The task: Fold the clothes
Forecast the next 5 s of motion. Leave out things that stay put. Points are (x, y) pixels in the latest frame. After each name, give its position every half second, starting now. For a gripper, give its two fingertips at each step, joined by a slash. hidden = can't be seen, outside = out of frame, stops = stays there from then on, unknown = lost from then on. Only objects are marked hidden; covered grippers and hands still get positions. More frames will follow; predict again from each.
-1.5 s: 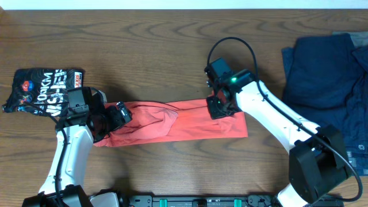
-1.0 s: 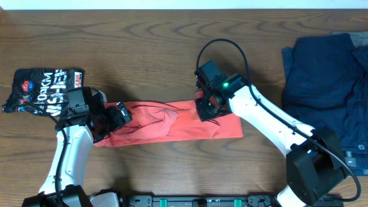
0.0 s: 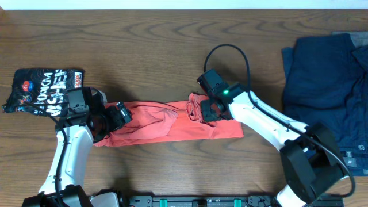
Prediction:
red t-shirt: (170, 121) (171, 121) (171, 121) (171, 120) (170, 120) (169, 119) (169, 119) (167, 119) (156, 118) (152, 115) (168, 114)
robot's left gripper: (110, 127)/(131, 113) (110, 128)/(131, 114) (104, 130)/(127, 118) (102, 125)/(121, 116) (101, 126)/(125, 116) (98, 114)/(123, 109) (98, 114)/(122, 110) (113, 116)/(116, 116) (88, 107)/(90, 106) (112, 91)/(114, 90) (164, 89)/(166, 89)
robot's right gripper: (205, 115)/(214, 114) (180, 131)/(187, 127) (214, 103)/(225, 100) (222, 103)/(234, 100) (223, 104)/(235, 101) (223, 104)/(236, 101) (224, 105)/(237, 103) (224, 105)/(237, 102) (232, 101)/(245, 100) (243, 98)/(256, 98) (243, 99)/(256, 98)

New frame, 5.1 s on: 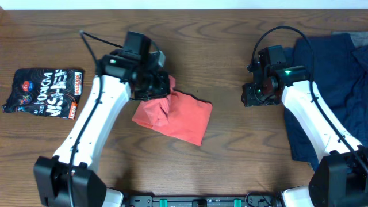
red t-shirt: (173, 114) (175, 115) (178, 116) (180, 117) (180, 117) (185, 117) (195, 117) (195, 117) (194, 117) (196, 117) (201, 116)
robot's left gripper: (170, 91)/(172, 91) (188, 101)/(190, 101) (182, 98)/(198, 98) (146, 80)/(162, 77) (152, 92)/(166, 88) (147, 118)/(162, 114) (145, 122)/(161, 117) (164, 95)/(186, 98) (167, 108)/(187, 110) (163, 121)/(185, 114) (171, 124)/(192, 113)
robot's right gripper: (243, 99)/(256, 98) (243, 99)/(257, 98) (237, 99)/(252, 98) (194, 115)/(204, 107) (175, 139)/(184, 131) (204, 126)/(219, 119) (223, 103)/(241, 98) (221, 114)/(241, 112) (214, 123)/(232, 123) (211, 102)/(230, 97) (222, 94)/(242, 90)

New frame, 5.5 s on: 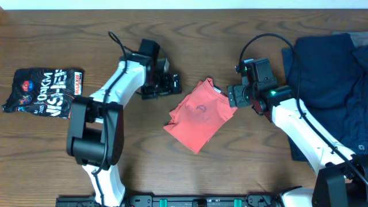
red t-shirt: (201, 116) (201, 116) (200, 116) (160, 93) (120, 70) (80, 71) (58, 73) (54, 79) (53, 86) (51, 87) (48, 87)
robot's left gripper: (159, 94)/(181, 91) (180, 86)/(199, 93) (197, 97)/(209, 102) (189, 93)/(190, 93) (110, 55)/(111, 54) (58, 58)/(59, 57) (40, 61)/(40, 60) (31, 65)/(32, 64) (11, 78)/(31, 60) (27, 81)/(45, 62) (46, 101)/(60, 81)
robot's right gripper: (230, 94)/(253, 89) (230, 97)/(253, 93) (231, 99)/(254, 96) (236, 100)/(259, 98) (244, 99)/(268, 98) (244, 99)/(268, 98) (244, 99)/(268, 98) (244, 99)/(268, 98) (244, 99)/(268, 98) (244, 99)/(269, 99) (245, 102)/(269, 101)

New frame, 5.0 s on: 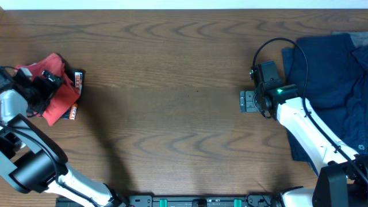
robot's left gripper: (46, 101)/(60, 81) (44, 97)/(57, 78) (71, 68)/(83, 57) (137, 83)/(157, 78) (129, 129)/(156, 125) (118, 118)/(147, 115) (110, 117)/(141, 115) stops
robot's right gripper: (245, 102)/(269, 101) (245, 102)/(269, 101) (244, 102)/(270, 101) (239, 92)/(265, 95) (258, 113)/(282, 125) (260, 116)/(285, 127) (282, 109)/(313, 118) (283, 110)/(314, 120) (278, 111)/(308, 116) (264, 120)/(294, 118) (262, 117)/(293, 113)

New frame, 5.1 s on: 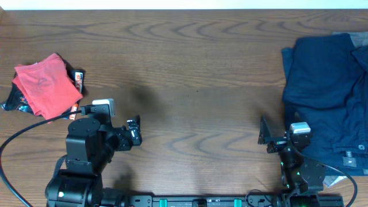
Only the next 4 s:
robot's left gripper: (110, 117)/(141, 116) (110, 117)/(141, 116) (110, 117)/(141, 116) (103, 134)/(133, 129) (100, 119)/(130, 117) stops

